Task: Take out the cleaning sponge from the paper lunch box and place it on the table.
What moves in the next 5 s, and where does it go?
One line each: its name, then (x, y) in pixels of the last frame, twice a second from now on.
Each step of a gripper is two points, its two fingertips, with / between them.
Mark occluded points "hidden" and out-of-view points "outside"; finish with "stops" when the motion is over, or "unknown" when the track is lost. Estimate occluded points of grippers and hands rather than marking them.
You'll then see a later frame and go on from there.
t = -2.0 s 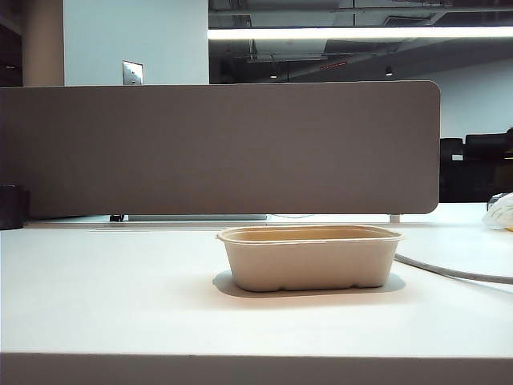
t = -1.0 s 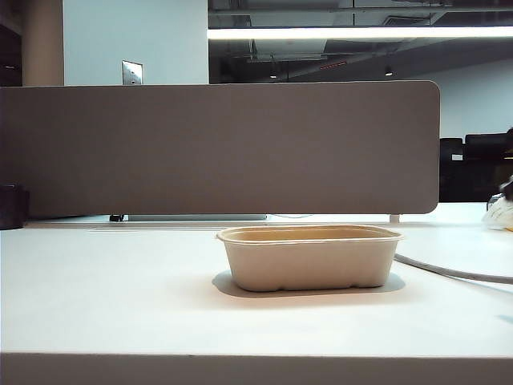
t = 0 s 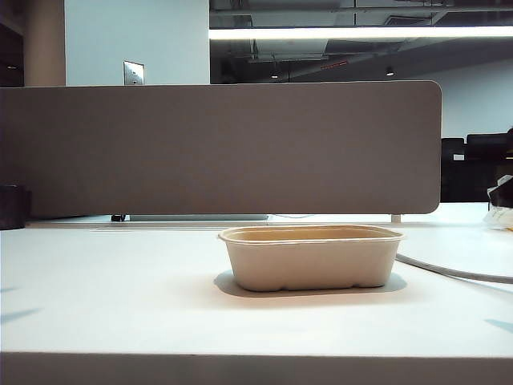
yellow and green sponge: hidden hidden hidden (293, 254) (301, 254) hidden hidden hidden hidden (320, 257) (326, 238)
beige paper lunch box: (309, 257) (309, 257) (309, 257) (310, 255) (319, 259) (320, 258) stops
robot's left gripper: outside (250, 75)/(302, 33) (259, 194)/(313, 202) (269, 233)/(327, 239) (298, 261)/(304, 262) (307, 216)/(311, 216) (311, 159)/(315, 158) (300, 209)/(362, 197) (297, 247)/(364, 239) (314, 269)/(339, 269) (323, 253)/(327, 253)

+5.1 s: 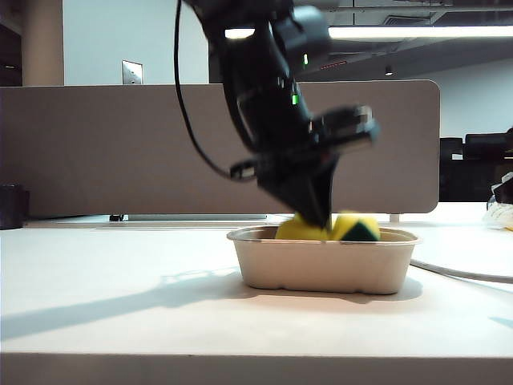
yellow and green sponge: (327, 234) (289, 224) (268, 229) (257, 233) (241, 202) (220, 163) (197, 124) (120, 175) (91, 223) (94, 250) (94, 250)
beige paper lunch box: (324, 259) (324, 259) (324, 259) (324, 259) (289, 257) (243, 255) (198, 253) stops
robot's left gripper: (323, 232)/(327, 231) (202, 166)/(205, 167) (211, 174)/(261, 159) (214, 204)/(266, 195) (236, 212)/(241, 212) (171, 166)/(175, 167) (167, 106)/(171, 107) (48, 121)/(52, 123) (35, 122)/(92, 133) (35, 122)/(86, 132) outside
robot's right gripper: (500, 194)/(500, 194) (500, 194)/(500, 194) (500, 191)/(500, 191) (500, 190)/(500, 190) (500, 190)/(500, 190) (500, 190)/(500, 190) (501, 184)/(501, 184) (501, 184)/(501, 184) (501, 184)/(501, 184) (479, 183)/(479, 183) (478, 182)/(478, 182)

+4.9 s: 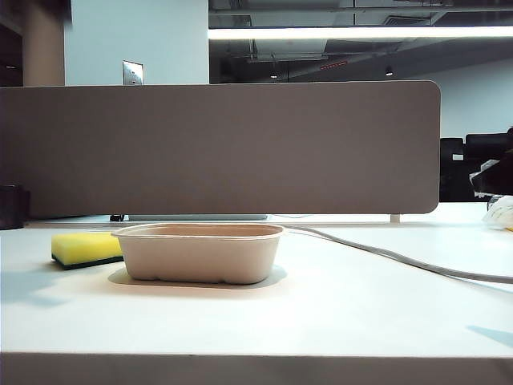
robot's left gripper: (62, 12)/(66, 11) outside outside outside outside outside outside outside stops

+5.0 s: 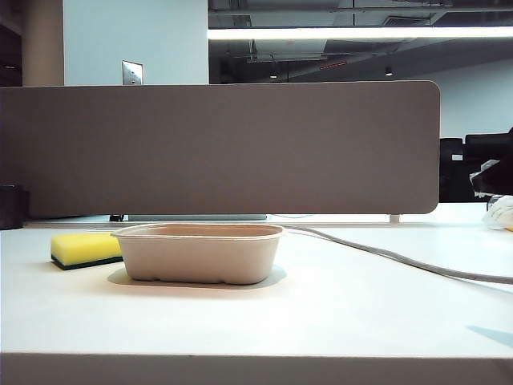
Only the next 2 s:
robot's right gripper: (478, 182)/(478, 182) outside outside outside outside

